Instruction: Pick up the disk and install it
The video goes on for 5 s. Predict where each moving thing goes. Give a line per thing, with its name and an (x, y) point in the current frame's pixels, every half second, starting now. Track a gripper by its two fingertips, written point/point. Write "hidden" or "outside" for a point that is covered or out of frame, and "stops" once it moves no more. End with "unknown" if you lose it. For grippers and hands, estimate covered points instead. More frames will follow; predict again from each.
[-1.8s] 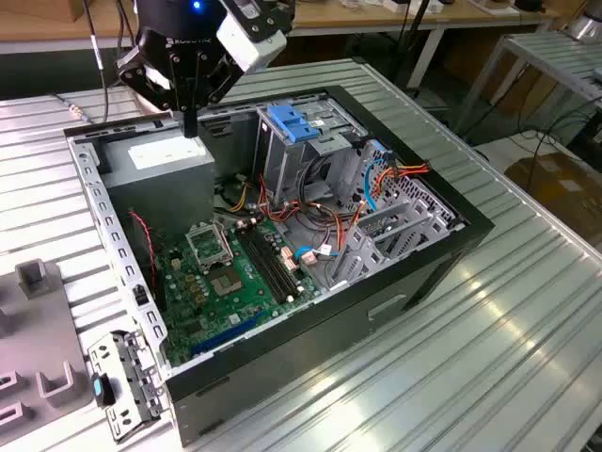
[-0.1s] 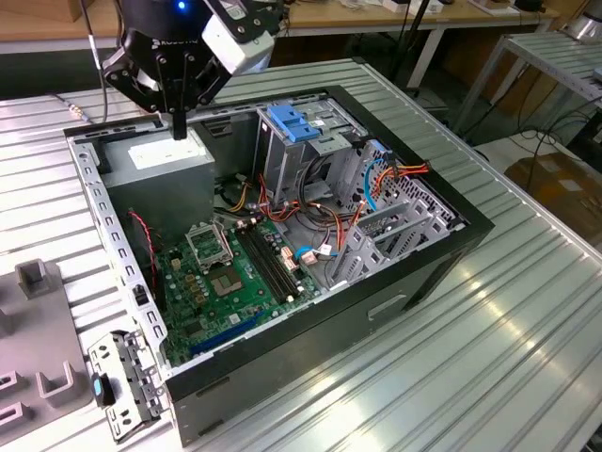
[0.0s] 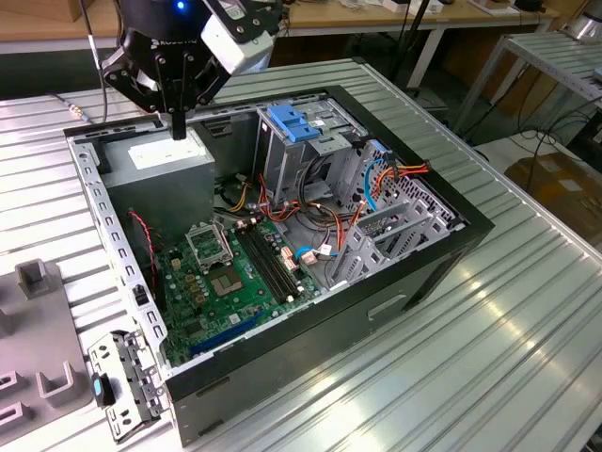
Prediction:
gripper: (181, 137)/(180, 137) (175, 139)/(174, 139) (165, 141)/(164, 141) (157, 143)/(156, 143) (150, 144)/(149, 144) (142, 146)/(142, 146) (133, 148)/(132, 148) (132, 148)/(131, 148) (130, 148)/(130, 149) (124, 150)/(123, 150) (113, 152)/(112, 152)

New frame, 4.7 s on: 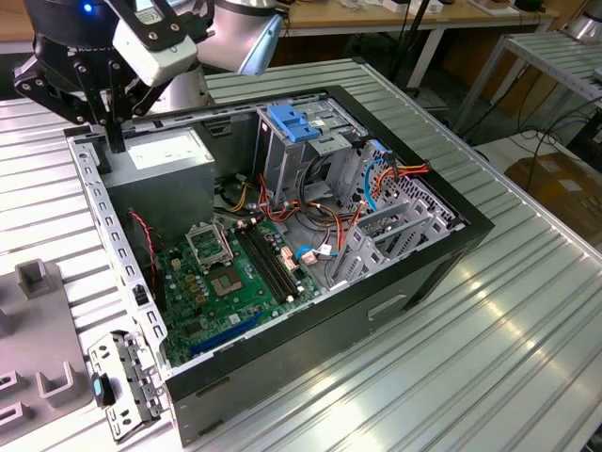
gripper: (121, 151)/(120, 151) (105, 154)/(105, 154) (88, 157)/(87, 157) (70, 159)/(70, 160) (50, 163)/(50, 163) (30, 166)/(30, 166) (8, 169)/(8, 170) outside outside outside outside

